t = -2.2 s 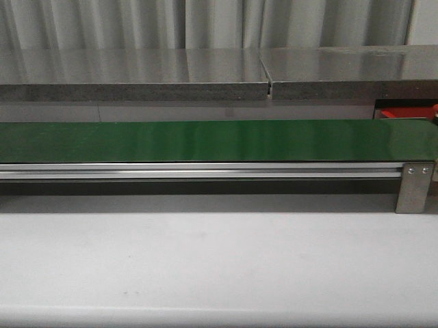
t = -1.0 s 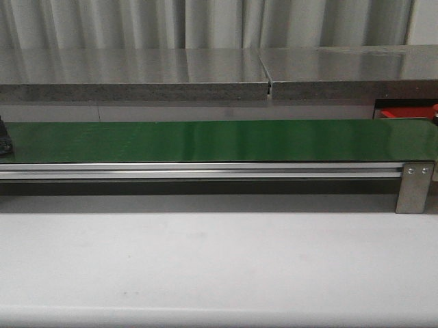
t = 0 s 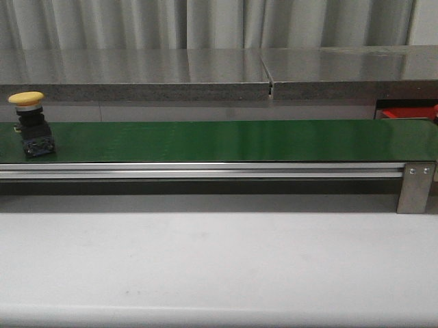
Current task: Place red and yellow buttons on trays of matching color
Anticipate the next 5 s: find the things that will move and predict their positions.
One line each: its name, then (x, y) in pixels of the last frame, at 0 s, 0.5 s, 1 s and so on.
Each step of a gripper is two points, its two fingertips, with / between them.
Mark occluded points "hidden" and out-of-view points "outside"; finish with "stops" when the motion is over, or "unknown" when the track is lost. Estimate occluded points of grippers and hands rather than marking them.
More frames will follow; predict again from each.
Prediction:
yellow mushroom push button: (34, 124) (53, 124) (74, 124) (95, 124) (116, 124) (137, 124) (158, 124) (179, 124) (200, 123) (222, 123) (243, 122)
red mushroom push button: hidden hidden hidden hidden hidden hidden (2, 134) (8, 120) (25, 119) (44, 119) (64, 118)
robot's right gripper: outside outside outside outside outside outside outside outside outside outside (295, 29)/(331, 34)

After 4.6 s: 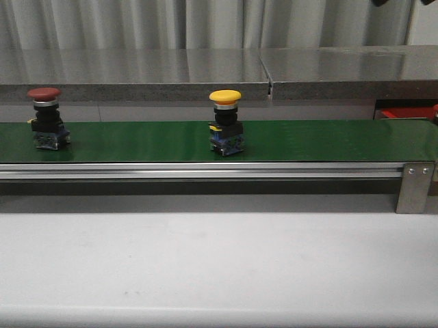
yellow mushroom push button: (227, 123) (248, 122) (270, 122) (284, 118) (357, 80) hidden hidden hidden hidden hidden hidden
red mushroom push button: (48, 119) (68, 118) (89, 118) (111, 118) (133, 118) (154, 118) (174, 118) (194, 118) (216, 117) (239, 117) (261, 117)
robot's right gripper: outside (284, 36)/(319, 41) (265, 83)/(297, 87) (267, 100)/(287, 101) (313, 35)/(335, 37) outside outside outside outside outside (436, 33)/outside

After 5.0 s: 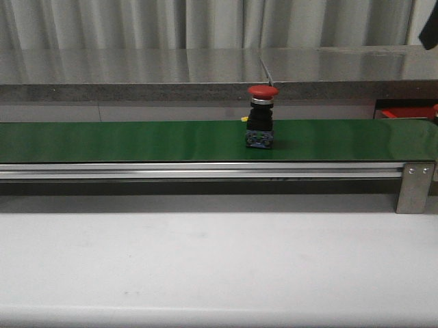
red mushroom push button: (261, 117) (283, 117) (305, 117) (360, 96) (424, 70) hidden hidden hidden hidden hidden hidden
robot's right gripper: (436, 33)/outside (344, 69)/(377, 74) (288, 89)/(318, 90) (293, 88)/(310, 88) (409, 39)/(430, 41) outside outside outside outside outside outside

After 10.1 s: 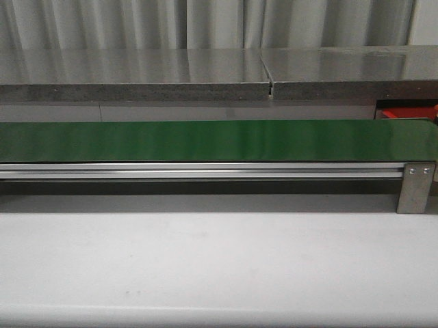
yellow mushroom push button: hidden hidden hidden hidden hidden hidden hidden (2, 135) (13, 125) (34, 124) (57, 124)

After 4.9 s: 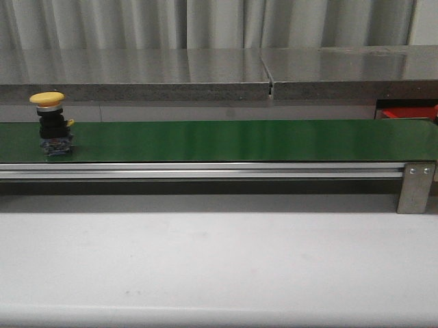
yellow mushroom push button: (53, 124) (73, 124) (95, 124) (118, 123) (141, 123) (163, 123) (185, 123) (207, 123) (229, 123) (252, 123) (274, 122)
red mushroom push button: hidden hidden hidden hidden hidden hidden hidden (3, 122) (15, 119) (35, 119) (54, 118)
robot's right gripper: outside outside outside outside outside outside outside outside outside outside (357, 12)/(399, 23)

